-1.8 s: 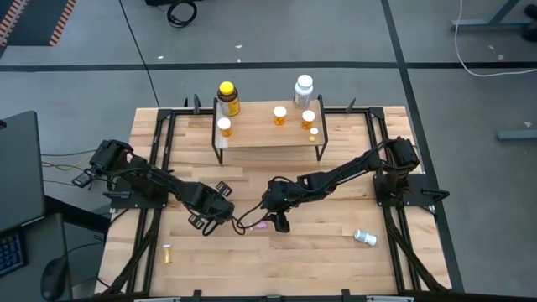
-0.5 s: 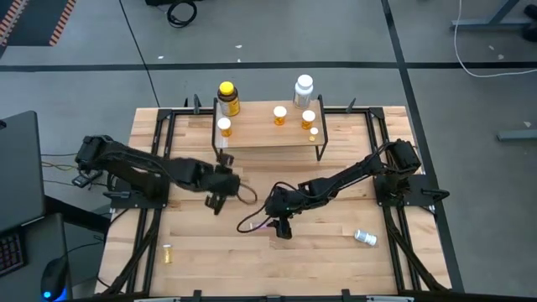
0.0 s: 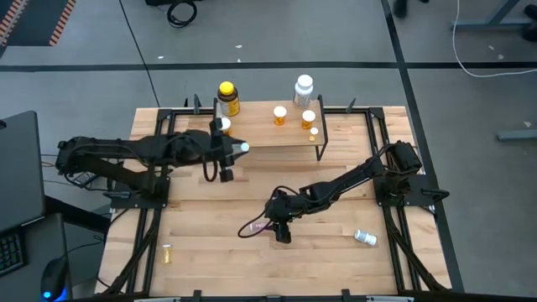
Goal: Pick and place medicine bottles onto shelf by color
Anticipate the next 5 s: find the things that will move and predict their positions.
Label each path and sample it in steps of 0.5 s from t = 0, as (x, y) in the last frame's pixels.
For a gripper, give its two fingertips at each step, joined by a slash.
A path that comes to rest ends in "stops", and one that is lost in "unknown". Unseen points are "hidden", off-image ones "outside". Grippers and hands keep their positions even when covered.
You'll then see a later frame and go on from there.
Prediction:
small teal bottle with white cap: (240, 148) (239, 127) (240, 121) (241, 121) (243, 127) (244, 135) stops
robot's left gripper: (246, 142)/(248, 151) (246, 119)/(250, 126) (243, 117)/(248, 121) (245, 116)/(250, 120) (246, 120)/(251, 125) (245, 128)/(250, 133) (241, 131)/(247, 136) (240, 129)/(246, 134) (238, 128)/(248, 135) (238, 131)/(249, 141) (235, 135)/(246, 146)

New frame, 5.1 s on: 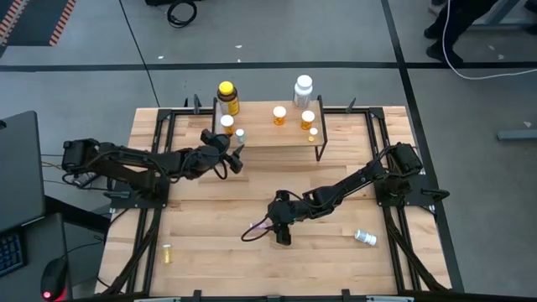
robot's left gripper: (233, 135)/(244, 145) (229, 144)/(239, 156) (229, 159)/(236, 174) (223, 157)/(229, 174) (208, 149)/(214, 168) (204, 162)/(206, 182) (205, 171)/(206, 189) (208, 174)/(209, 192) stops
robot's right gripper: (265, 229)/(266, 217) (266, 230)/(266, 219) (263, 234)/(261, 222) (255, 235)/(254, 223) (253, 233)/(253, 220) (253, 235)/(254, 223) (254, 234)/(255, 222) (256, 235)/(257, 226) (252, 235)/(253, 226) (243, 233)/(245, 224) (247, 237)/(248, 227)

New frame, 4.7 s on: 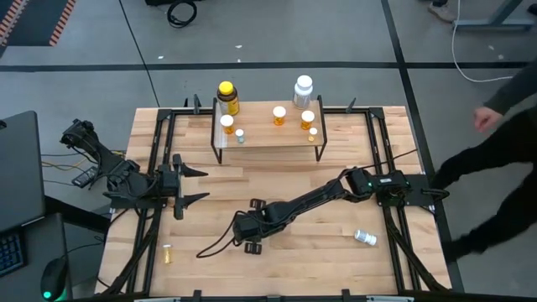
robot's right gripper: (247, 233)/(248, 224) (252, 237)/(253, 227) (255, 236)/(257, 225) (256, 235)/(258, 224) (255, 234)/(256, 223) (255, 232)/(256, 224) (255, 232)/(256, 224) (255, 232)/(256, 224) (250, 228)/(252, 219) (244, 215)/(246, 207) (250, 230)/(252, 220)

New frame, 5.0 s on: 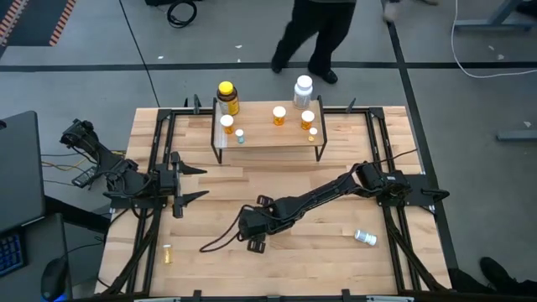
robot's right gripper: (250, 231)/(252, 221) (257, 234)/(259, 221) (253, 235)/(255, 224) (253, 234)/(255, 224) (252, 234)/(254, 226) (253, 234)/(254, 227) (255, 234)/(256, 227) (255, 235)/(257, 228) (249, 225)/(251, 219) (239, 206)/(242, 200) (237, 212)/(240, 205)

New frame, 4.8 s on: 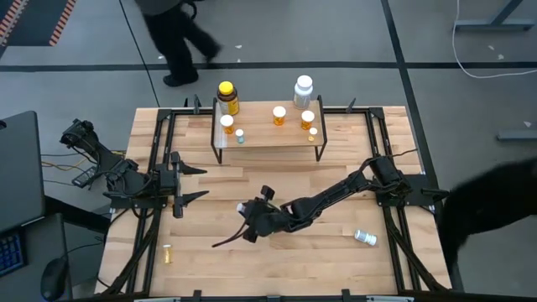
small pink bottle with white cap: (246, 210) (251, 196) (255, 182) (261, 168) (270, 158) (272, 147) (273, 138) (273, 136) (273, 135) stops
robot's left gripper: (207, 172)/(209, 191) (207, 172)/(209, 191) (207, 172)/(209, 191) (203, 159)/(208, 177) stops
robot's right gripper: (239, 211)/(242, 204) (238, 211)/(241, 204) (247, 188)/(252, 182) (252, 164)/(258, 160) (262, 157)/(268, 153) (265, 143)/(271, 139) (267, 134)/(274, 131) (267, 133)/(273, 129) (268, 132)/(274, 129) (271, 133)/(277, 130) (271, 134)/(280, 130)

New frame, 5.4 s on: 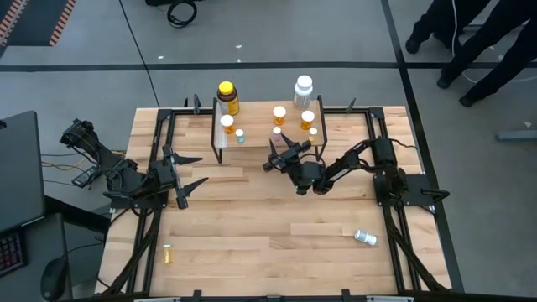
robot's left gripper: (203, 159)/(208, 177) (202, 158)/(208, 176) (202, 158)/(208, 176) (209, 179)/(209, 197) (213, 183)/(212, 202) stops
robot's right gripper: (270, 139)/(280, 133) (271, 149)/(282, 143) (275, 176)/(286, 169) (268, 221)/(274, 211) (276, 249)/(280, 238) (323, 246)/(330, 235) (351, 241)/(361, 233) (367, 251)/(378, 245) (361, 251)/(371, 243) (367, 254)/(376, 245) (373, 247)/(382, 239)

